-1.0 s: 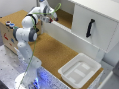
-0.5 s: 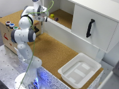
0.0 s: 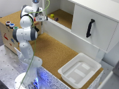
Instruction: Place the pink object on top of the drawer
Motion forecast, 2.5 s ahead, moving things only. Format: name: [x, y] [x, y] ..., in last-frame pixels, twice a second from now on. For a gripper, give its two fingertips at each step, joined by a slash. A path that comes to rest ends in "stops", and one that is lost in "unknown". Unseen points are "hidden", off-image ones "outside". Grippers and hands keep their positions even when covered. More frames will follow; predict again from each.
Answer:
gripper: [37, 18]/[34, 18] [36, 18]/[33, 18] [35, 18]/[33, 18] [35, 15]/[32, 17] [35, 12]/[30, 14] [39, 13]/[33, 14]

